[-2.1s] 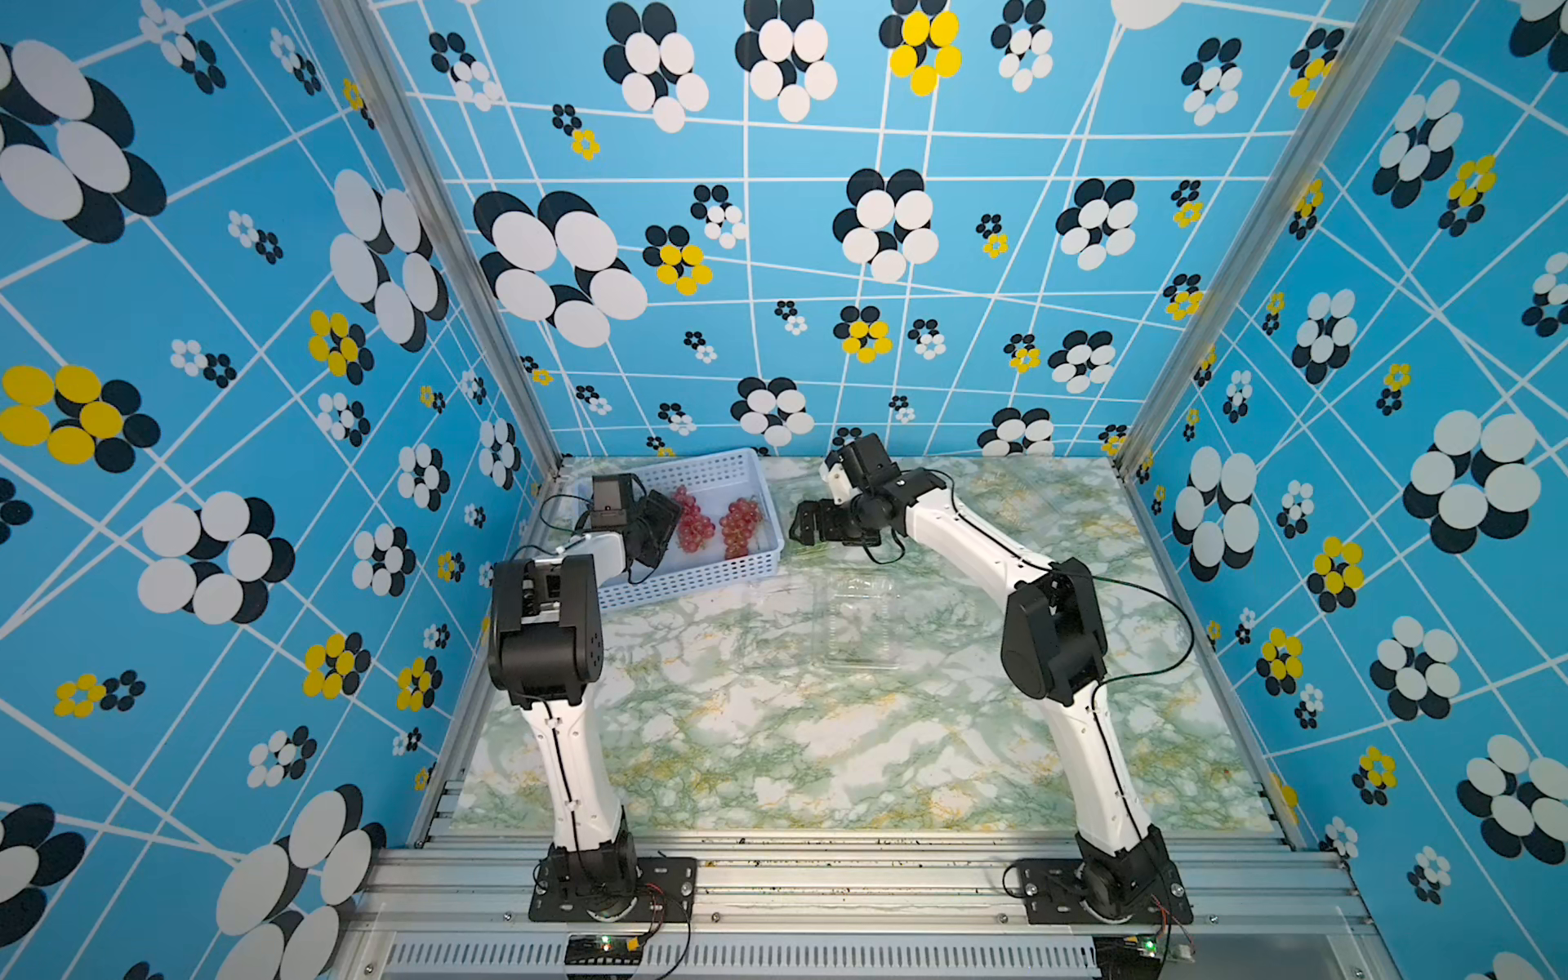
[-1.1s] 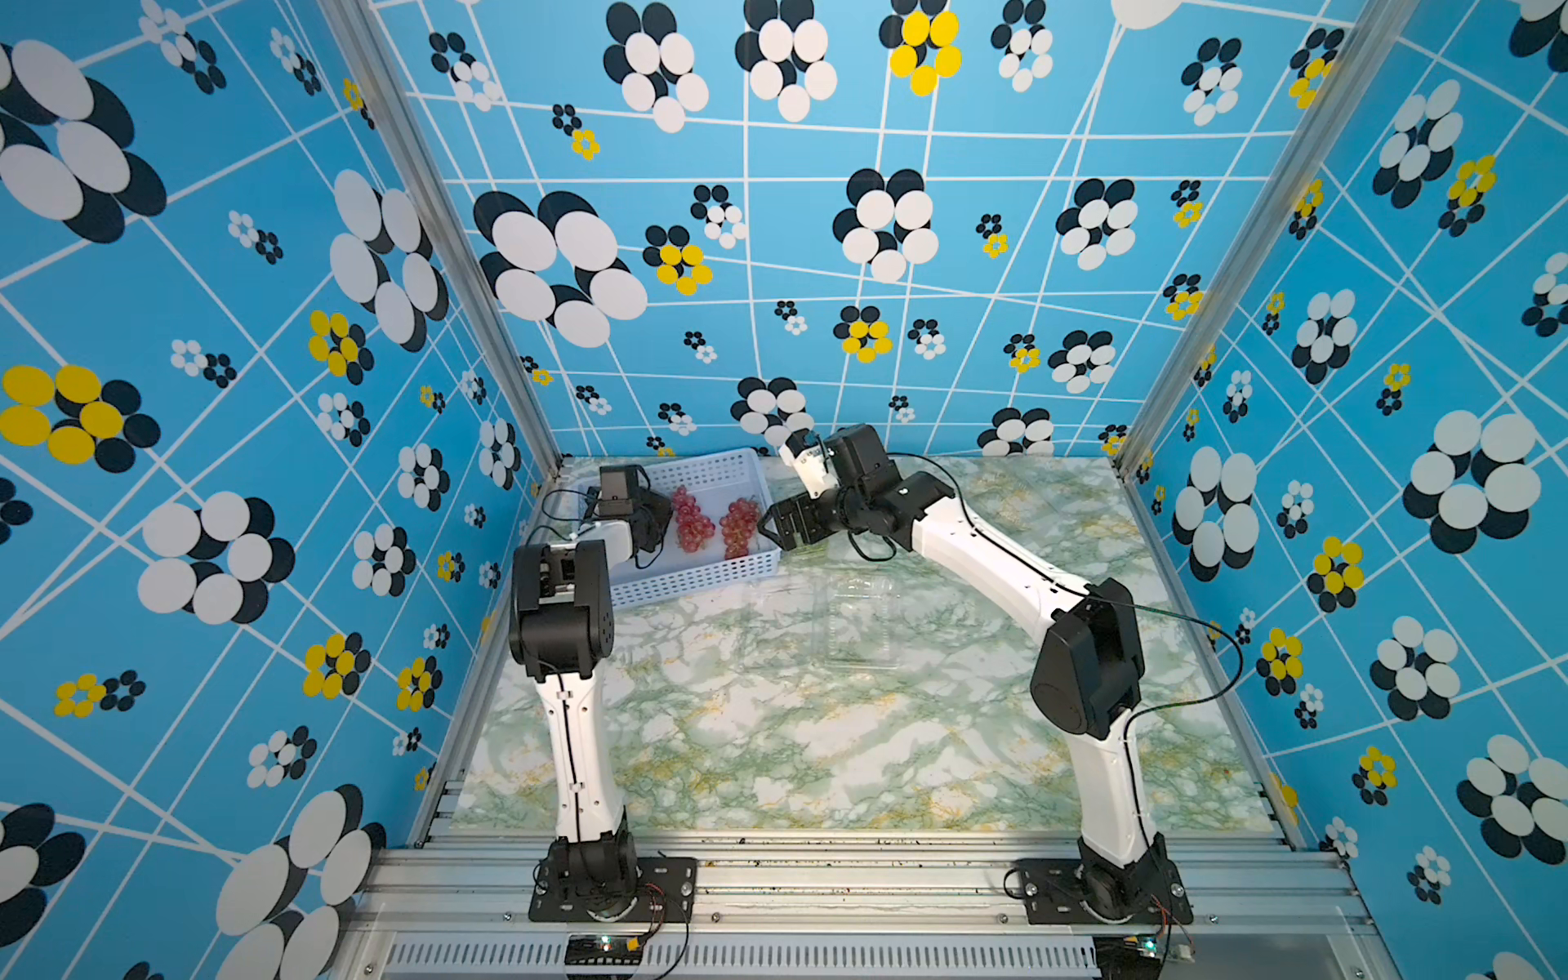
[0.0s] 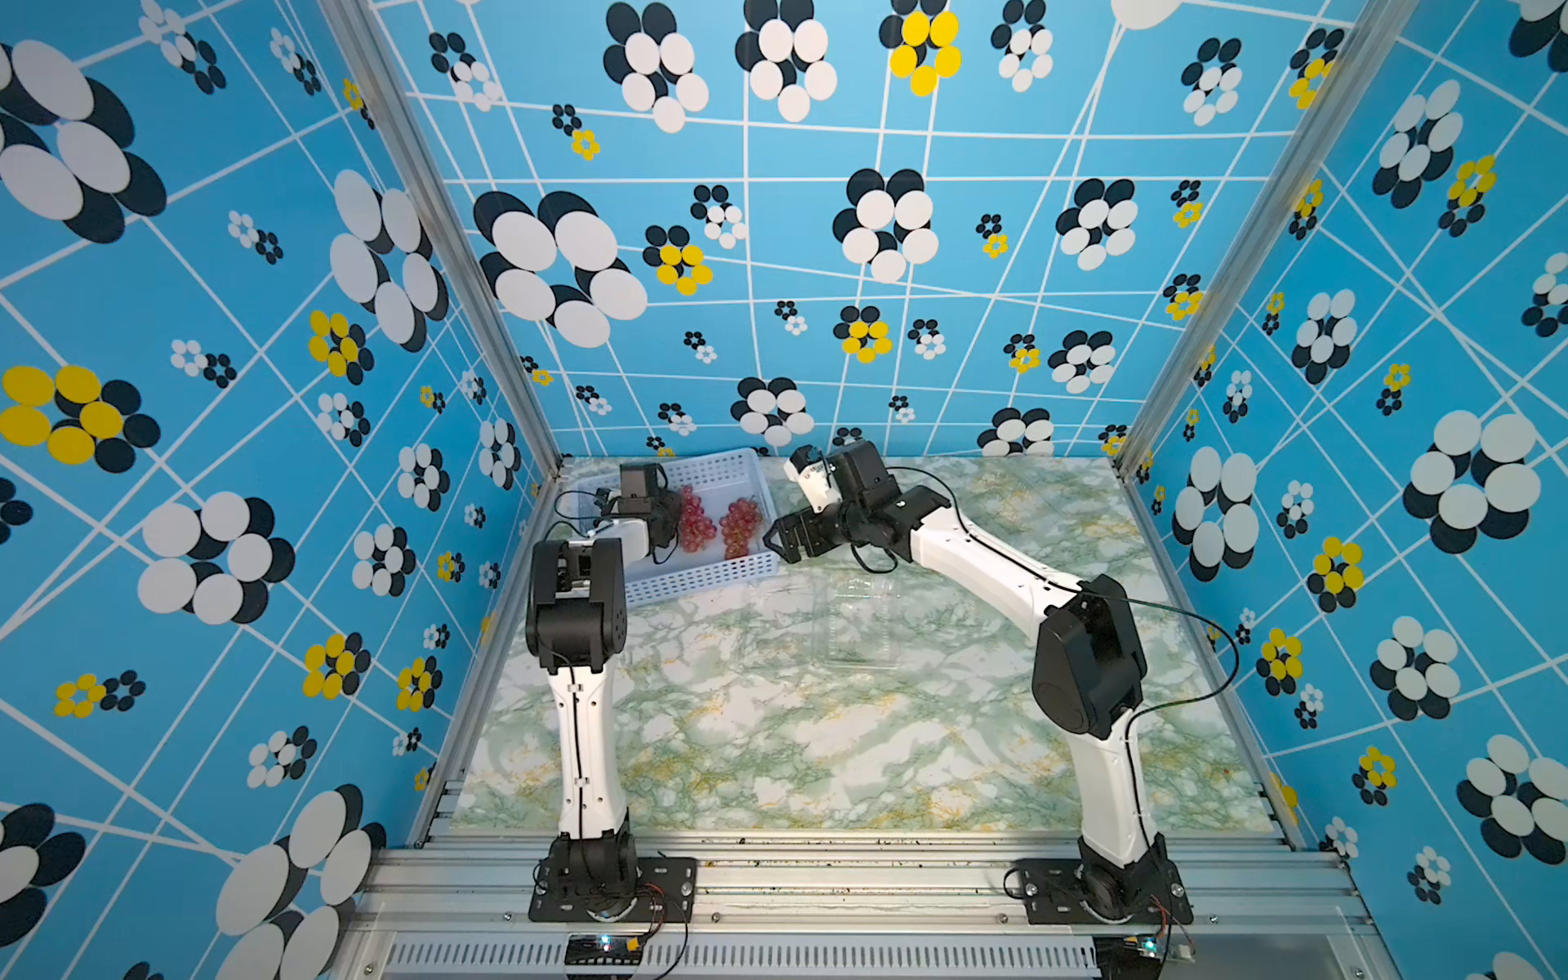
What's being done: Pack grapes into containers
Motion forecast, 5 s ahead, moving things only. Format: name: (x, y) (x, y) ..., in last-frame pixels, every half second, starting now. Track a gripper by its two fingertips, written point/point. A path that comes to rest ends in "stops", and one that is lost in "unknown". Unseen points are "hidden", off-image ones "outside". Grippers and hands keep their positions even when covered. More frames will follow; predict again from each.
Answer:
black grape bunch: hidden hidden (644, 500) (650, 492) (681, 475) (738, 480) (825, 539) (878, 594) (879, 598) (877, 606) (871, 609)
robot's left gripper: (671, 513)/(674, 502) (669, 511)/(669, 510) (661, 480)/(662, 478) (672, 482)/(673, 480) (693, 455)/(694, 453) (753, 462)/(754, 460) (844, 537)/(846, 536) (890, 577)/(892, 576) (891, 589)/(893, 588) (891, 601)/(893, 600) (884, 615)/(885, 614)
robot's right gripper: (766, 540)/(809, 521) (778, 539)/(821, 521) (775, 535)/(818, 520) (777, 534)/(822, 522) (794, 537)/(843, 530) (831, 568)/(884, 565) (893, 580)/(950, 587) (918, 587)/(975, 596) (921, 591)/(979, 600) stops

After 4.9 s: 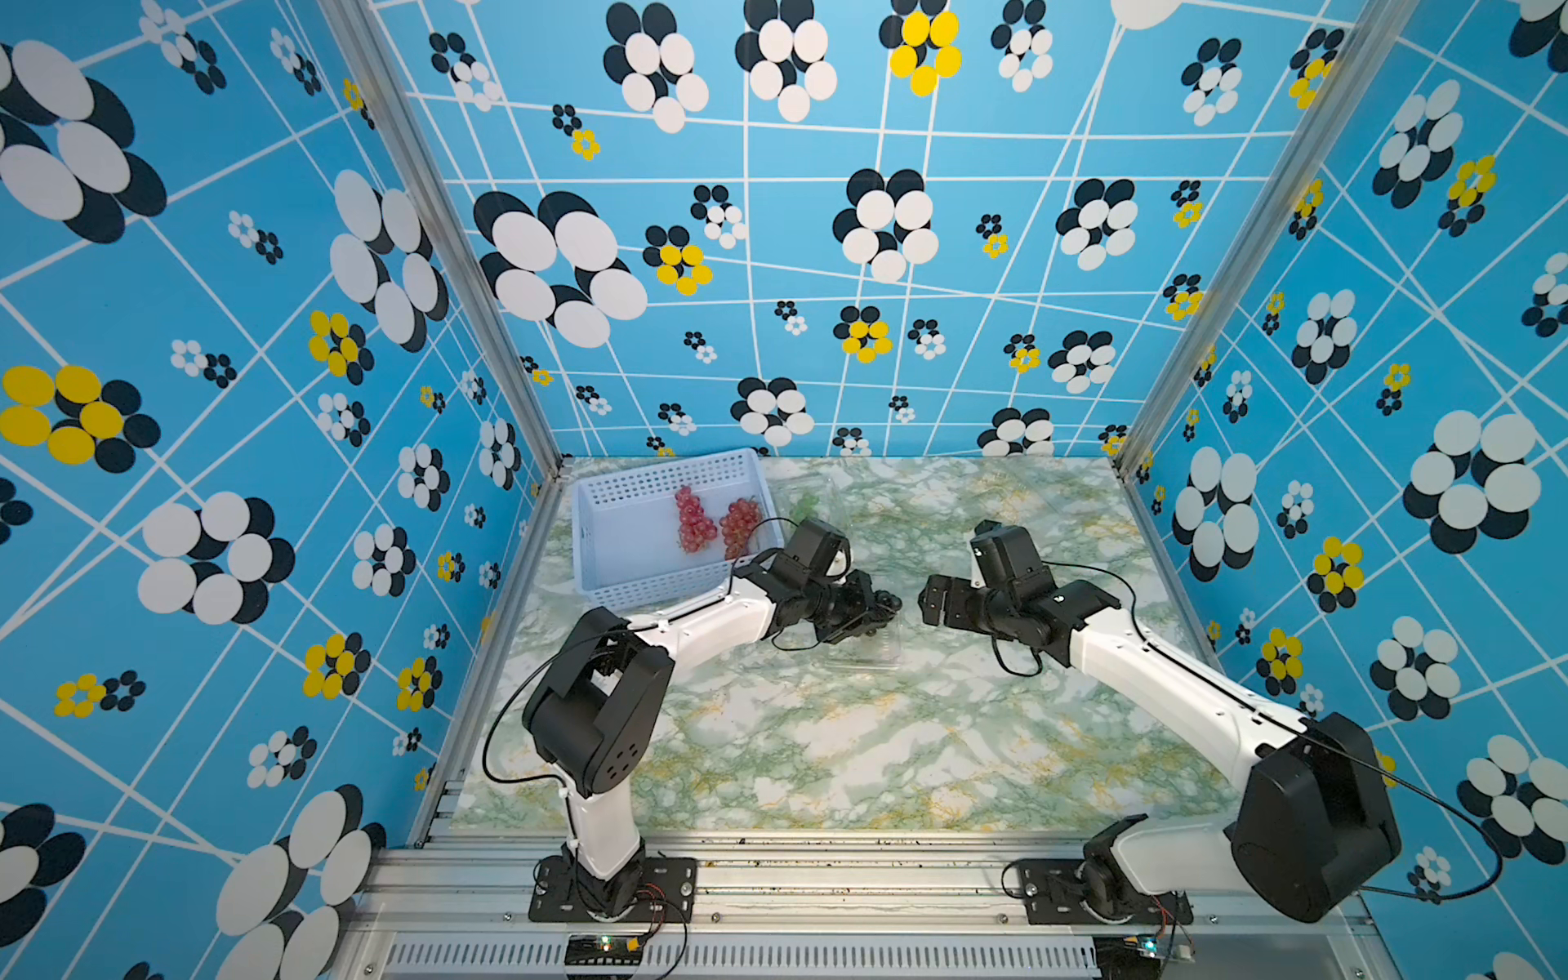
robot's left gripper: (886, 619)/(887, 618) (869, 608)/(871, 606) (865, 605)/(866, 604) (857, 599)/(868, 592) (770, 561)/(800, 538) (729, 615)/(770, 582) (721, 641)/(764, 609) (726, 652)/(770, 622) (746, 623)/(788, 597) (764, 623)/(805, 600) (777, 620)/(820, 599)
robot's right gripper: (921, 599)/(978, 609) (916, 604)/(973, 613) (908, 602)/(964, 612) (897, 576)/(951, 588) (878, 565)/(933, 577) (868, 594)/(925, 598) (909, 606)/(958, 610) (903, 611)/(936, 613) (901, 617)/(927, 618) stops

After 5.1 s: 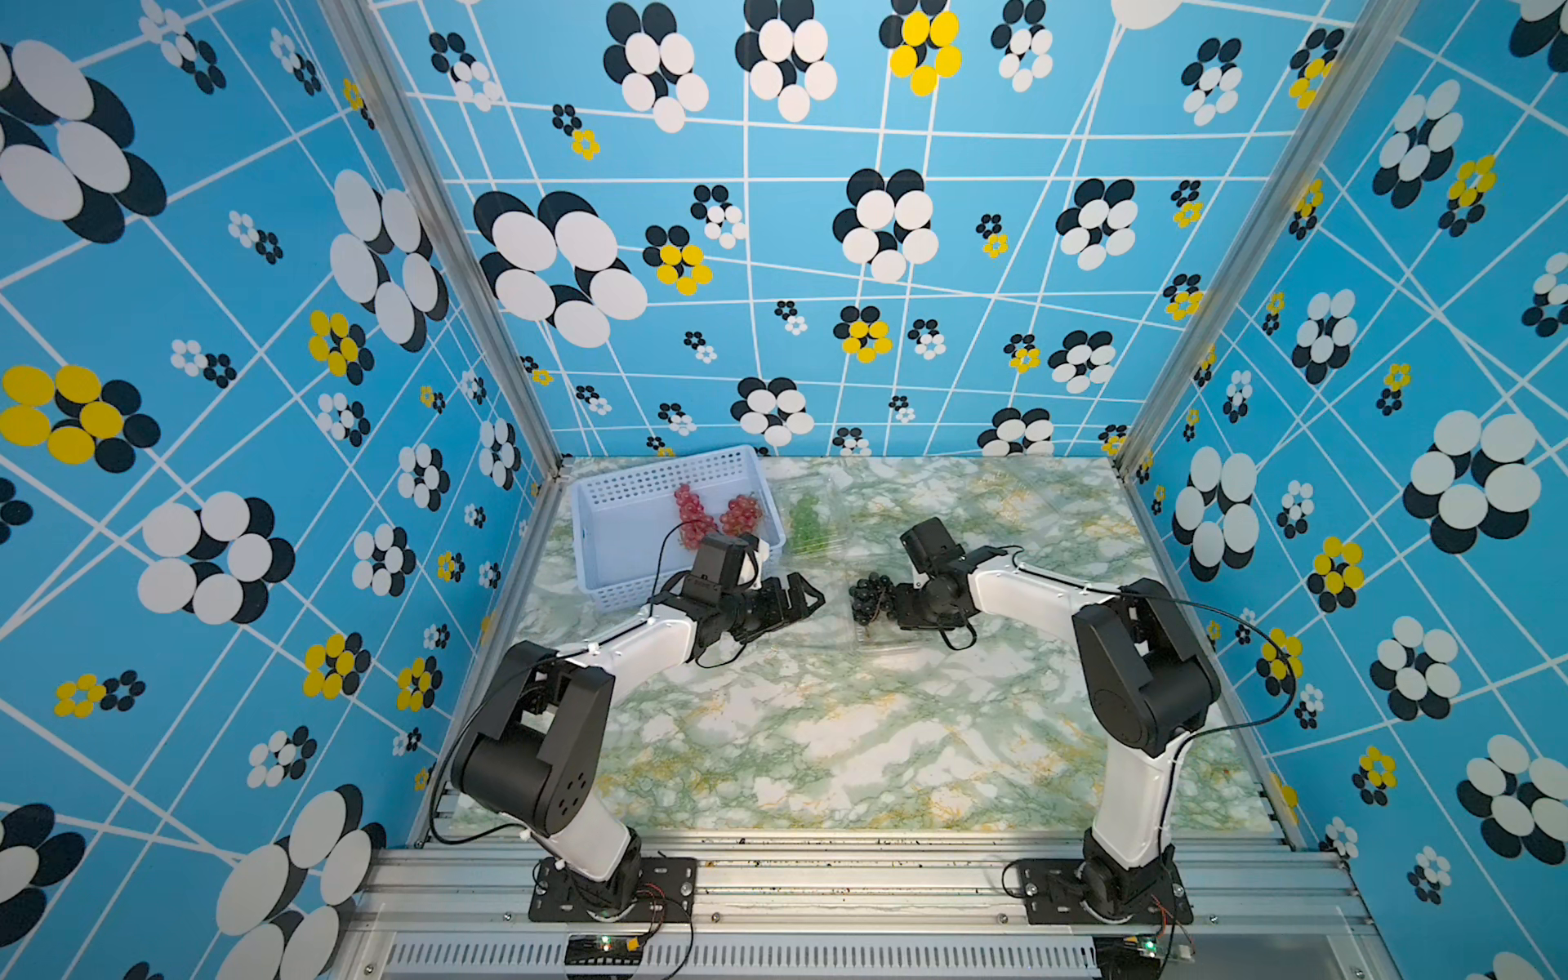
black grape bunch: (872, 598) (862, 598) (848, 595) (826, 598) (814, 600) (814, 601) (815, 602) (816, 603) (811, 605) stops
clear plastic clamshell container: (877, 603) (870, 603) (858, 600) (834, 603) (823, 605) (821, 605) (821, 605) (821, 605) (817, 609) stops
robot's left gripper: (781, 619)/(823, 600) (781, 607)/(825, 590) (781, 596)/(825, 578) (780, 587)/(824, 568) (778, 586)/(821, 567) (802, 578)/(846, 562) (821, 584)/(863, 565) (815, 595)/(856, 576) (807, 597)/(849, 577) (792, 597)/(834, 576) (793, 601)/(835, 581)
robot's right gripper: (900, 619)/(922, 619) (888, 625)/(910, 624) (872, 609)/(894, 609) (846, 613)/(866, 612) (844, 609)/(870, 611) (870, 587)/(917, 600) (888, 572)/(930, 594) (859, 576)/(897, 597) (842, 611)/(871, 625) (822, 626)/(846, 636) (834, 626)/(865, 638)

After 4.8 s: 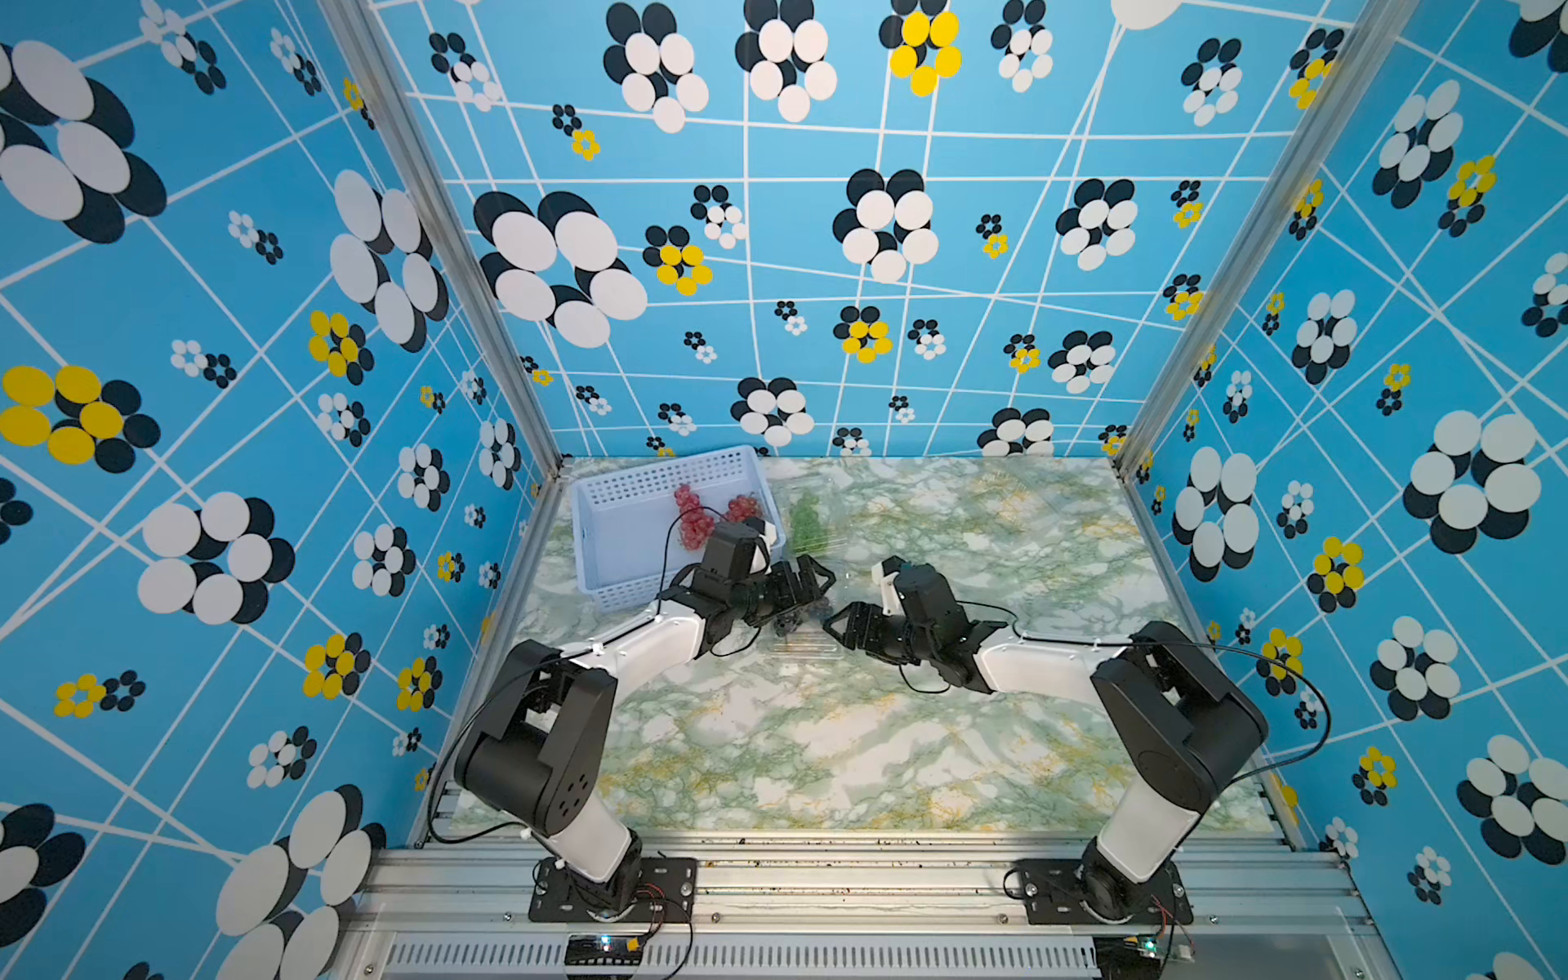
black grape bunch: (804, 608) (804, 608) (804, 608) (802, 608) (798, 608) (794, 608) (794, 608) (791, 608) (782, 608) stops
clear plastic clamshell container: (811, 615) (811, 615) (811, 615) (808, 615) (803, 615) (799, 615) (799, 615) (796, 615) (788, 615) stops
robot's left gripper: (792, 599)/(834, 578) (795, 602)/(838, 582) (799, 605)/(843, 586) (800, 607)/(843, 588) (799, 606)/(843, 588) (798, 607)/(841, 588) (797, 609)/(840, 590) (795, 609)/(840, 591) (792, 608)/(837, 590) (762, 587)/(807, 567) (726, 598)/(770, 573)
robot's right gripper: (825, 625)/(853, 636) (851, 650)/(881, 660) (849, 645)/(871, 653) (844, 649)/(861, 656) (838, 648)/(849, 652) (834, 645)/(840, 648) (833, 644)/(838, 647) (831, 644)/(835, 645) (835, 664)/(838, 665) (828, 613)/(856, 621) (803, 590)/(834, 597)

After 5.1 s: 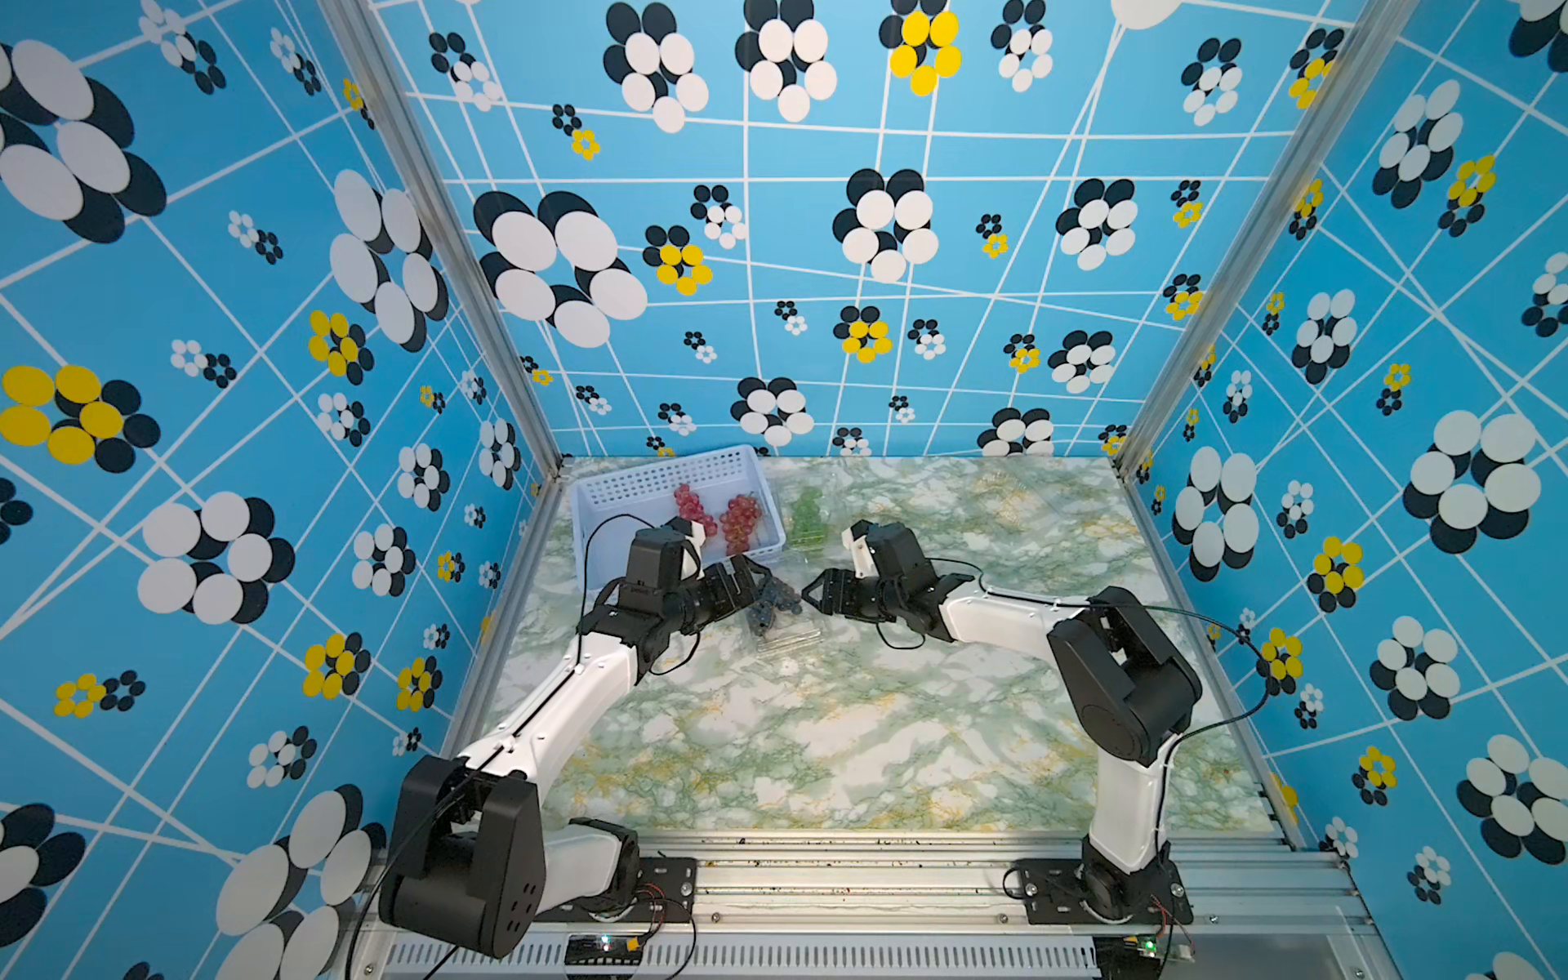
black grape bunch: (772, 605) (760, 612) (746, 629) stops
clear plastic clamshell container: (779, 612) (764, 620) (754, 636) stops
robot's right gripper: (803, 594)/(833, 601) (788, 621)/(807, 624) (776, 651)/(801, 654) (803, 574)/(829, 583) (792, 587)/(811, 596) (785, 582)/(799, 590) stops

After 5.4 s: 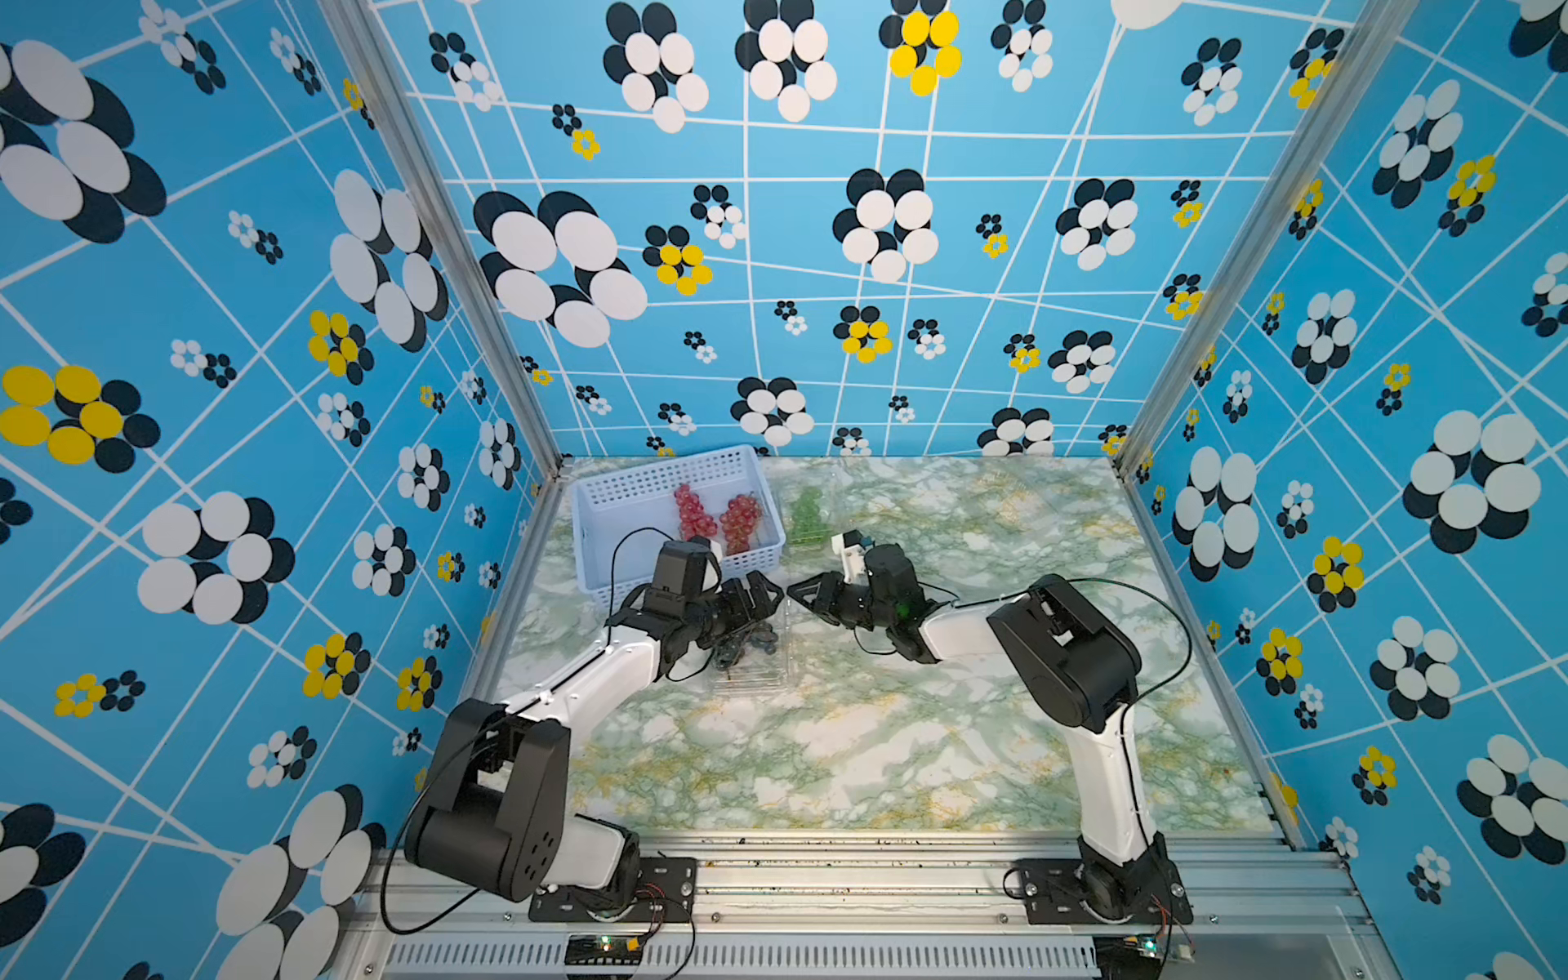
black grape bunch: (745, 639) (745, 639) (751, 638) (784, 631) (820, 627) (856, 622) (879, 619) (879, 606) (878, 583) (888, 571) (898, 559)
clear plastic clamshell container: (752, 647) (752, 647) (758, 645) (788, 639) (823, 635) (858, 632) (881, 628) (883, 613) (883, 590) (892, 578) (901, 566)
robot's left gripper: (737, 618)/(781, 594) (701, 624)/(749, 596) (712, 654)/(761, 627) (764, 626)/(811, 605) (840, 610)/(888, 594) (796, 601)/(844, 583) (816, 671)/(864, 655) (862, 655)/(907, 638) (869, 624)/(912, 605) (875, 590)/(916, 571) (868, 604)/(910, 587)
robot's right gripper: (789, 590)/(795, 595) (826, 555)/(850, 572) (879, 543)/(914, 566) (890, 556)/(926, 580) (914, 558)/(951, 584) (914, 602)/(953, 628) (895, 618)/(923, 637) (896, 606)/(916, 620) (914, 554)/(934, 571) (925, 546)/(948, 564) (1003, 518)/(1042, 550)

